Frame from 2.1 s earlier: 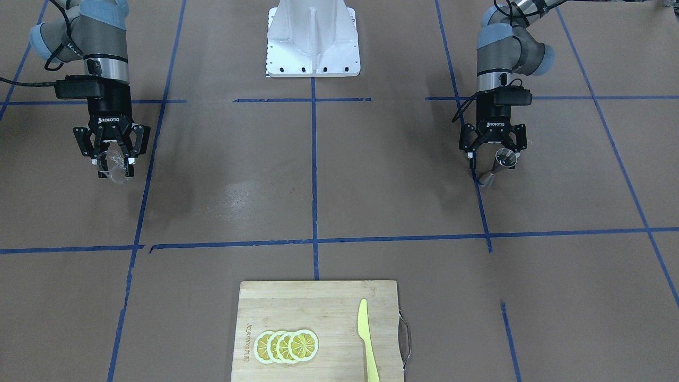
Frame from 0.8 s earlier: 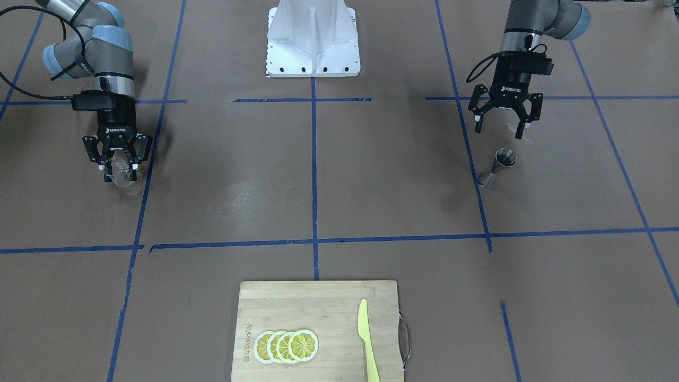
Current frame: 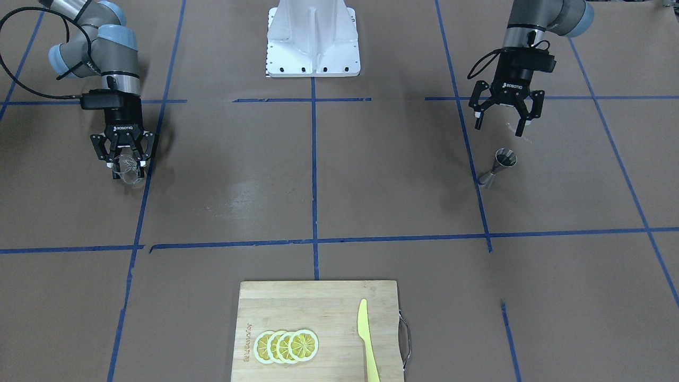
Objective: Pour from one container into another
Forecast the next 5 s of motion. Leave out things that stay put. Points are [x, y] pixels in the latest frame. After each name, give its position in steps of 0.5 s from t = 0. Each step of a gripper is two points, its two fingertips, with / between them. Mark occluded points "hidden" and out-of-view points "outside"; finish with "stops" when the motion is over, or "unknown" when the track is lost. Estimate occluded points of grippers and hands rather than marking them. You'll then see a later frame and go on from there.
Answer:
robot's left gripper: [516, 137]/[478, 131] [517, 138]/[480, 131] [517, 137]/[479, 131] [511, 135]/[474, 128] [508, 122]/[473, 112] [516, 107]/[482, 97] [523, 90]/[488, 83] [524, 74]/[487, 70] [502, 70]/[463, 71] [508, 92]/[462, 91] [640, 139]/[580, 127]
robot's right gripper: [140, 180]/[119, 181] [146, 177]/[115, 179] [153, 169]/[114, 172] [141, 152]/[101, 157] [136, 131]/[96, 138] [130, 107]/[91, 115] [115, 90]/[75, 93] [90, 92]/[43, 90] [80, 101]/[26, 98] [39, 108]/outside outside

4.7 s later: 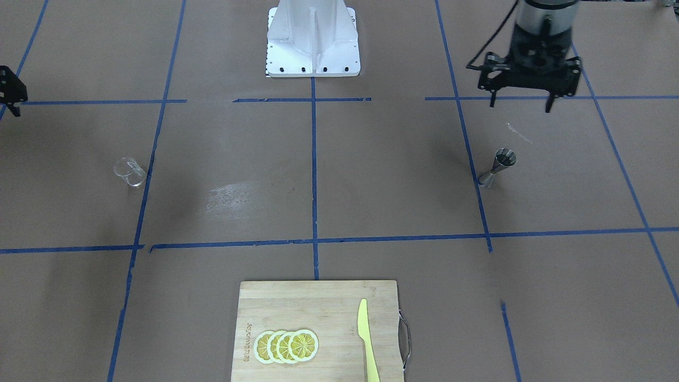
robot's left gripper: [547, 110]/[497, 105] outside/[646, 141] outside outside outside outside outside outside outside outside outside
robot's right gripper: [15, 113]/outside outside outside outside outside outside outside outside stops

